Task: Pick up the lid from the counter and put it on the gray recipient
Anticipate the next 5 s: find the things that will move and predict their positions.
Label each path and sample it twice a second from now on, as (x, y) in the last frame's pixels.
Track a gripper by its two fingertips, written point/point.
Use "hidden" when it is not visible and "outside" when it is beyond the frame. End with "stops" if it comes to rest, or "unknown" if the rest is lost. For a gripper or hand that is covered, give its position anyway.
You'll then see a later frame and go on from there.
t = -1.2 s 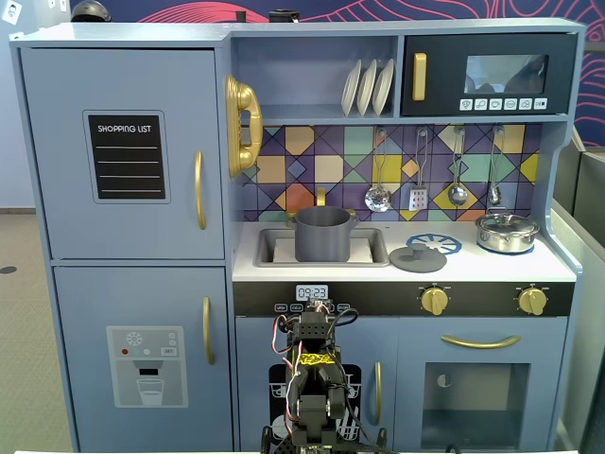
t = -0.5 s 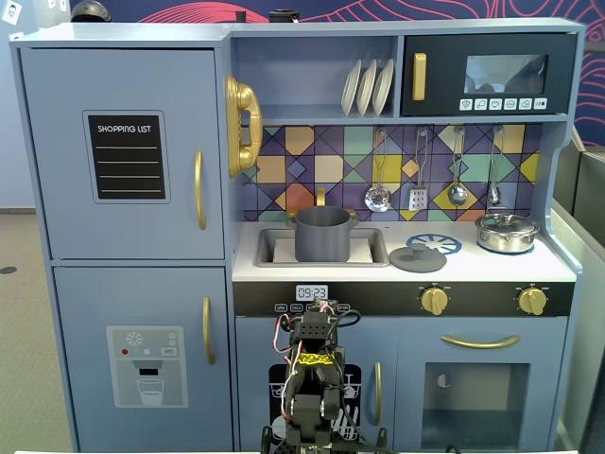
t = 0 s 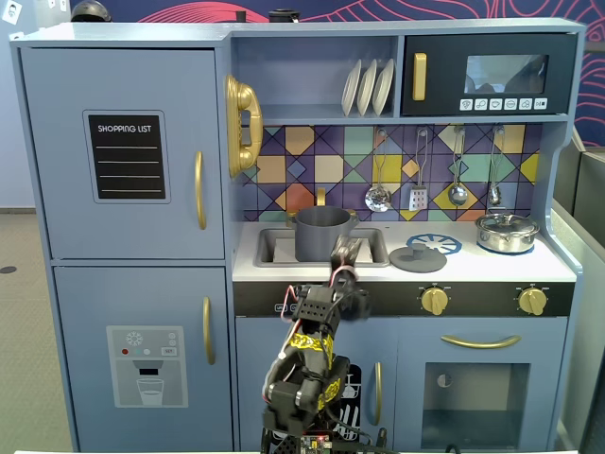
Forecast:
gray pot lid: (418, 258) (418, 258) (418, 258) (418, 258) (418, 258) (414, 252) (383, 221) (329, 204) (327, 211) stops
black robot gripper: (360, 297)/(353, 296) (403, 265)/(384, 265) (420, 258)/(400, 260) (426, 253)/(408, 255) (426, 251)/(411, 253) (421, 243)/(409, 244) (391, 211)/(378, 213) (335, 195)/(323, 195) (333, 201)/(320, 201) (332, 204)/(320, 204) (331, 205)/(316, 205)

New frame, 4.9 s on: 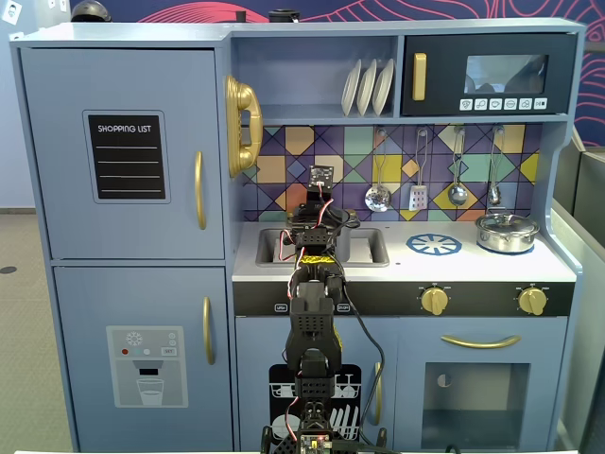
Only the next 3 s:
black robot gripper: (330, 205)/(317, 205) (334, 205)/(313, 205) (338, 207)/(317, 207) (337, 234)/(318, 234) (331, 275)/(317, 275) (326, 316)/(316, 316) (323, 333)/(316, 333)

